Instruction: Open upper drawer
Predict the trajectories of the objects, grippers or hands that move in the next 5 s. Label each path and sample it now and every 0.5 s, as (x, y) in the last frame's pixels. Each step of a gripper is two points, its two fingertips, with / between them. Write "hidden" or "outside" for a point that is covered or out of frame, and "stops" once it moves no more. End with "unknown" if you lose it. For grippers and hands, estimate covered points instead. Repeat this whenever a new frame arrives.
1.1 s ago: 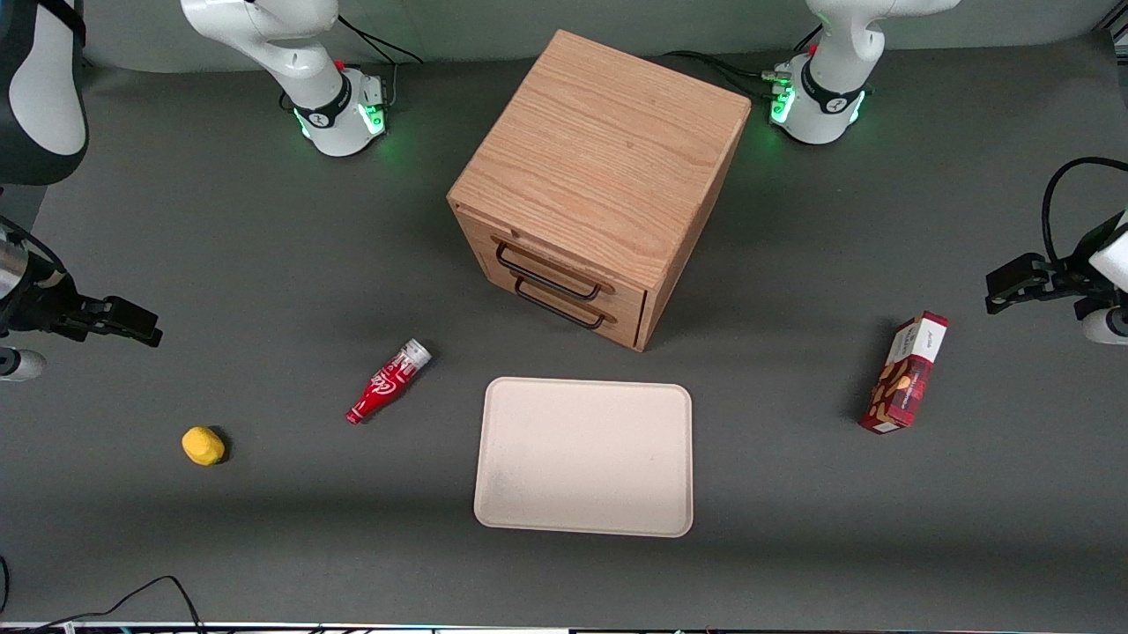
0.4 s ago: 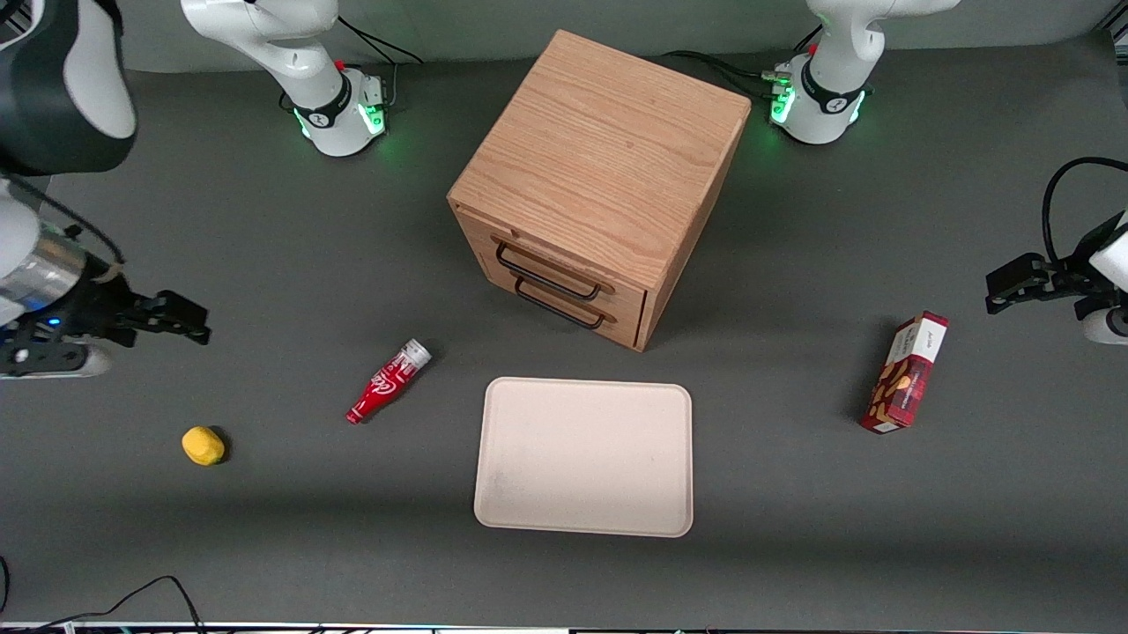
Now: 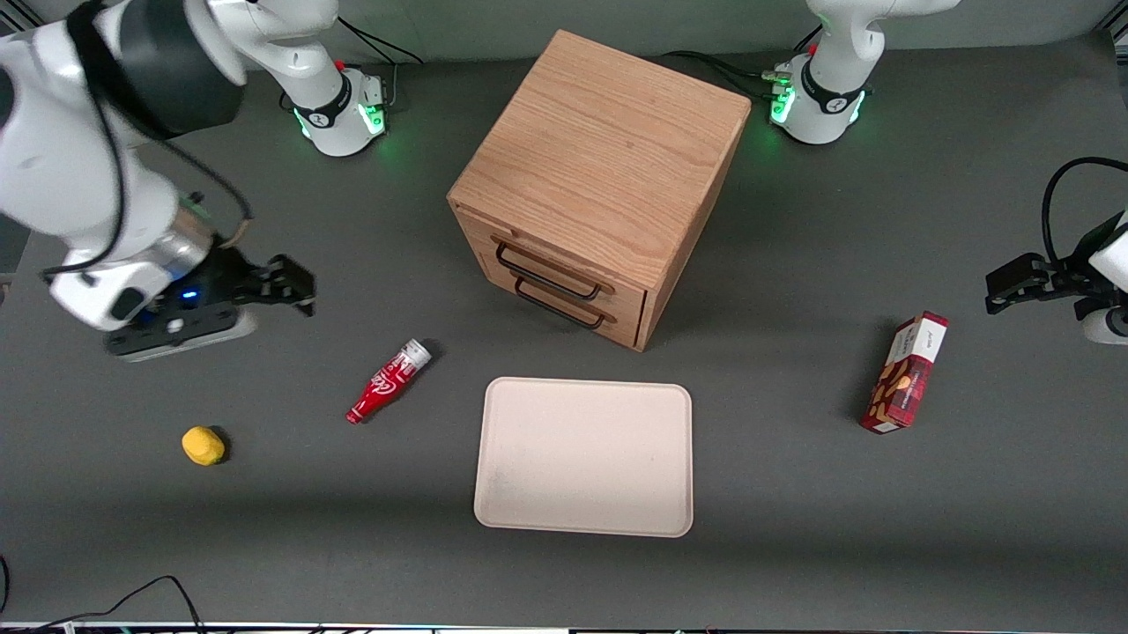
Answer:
wooden upper drawer with black handle: (583, 204) (583, 204) (583, 204) (583, 204) (581, 208) (568, 233) (555, 257) (531, 302) (519, 323) (516, 328) (515, 331)
gripper: (242, 328)/(310, 310) (401, 297)/(455, 256) (475, 301)/(512, 252) (512, 308)/(541, 257) (521, 323)/(547, 273) (522, 336)/(545, 285) (478, 390)/(503, 338) (443, 446)/(473, 393) (433, 467)/(467, 415) (422, 462)/(467, 411) (240, 441)/(301, 399)

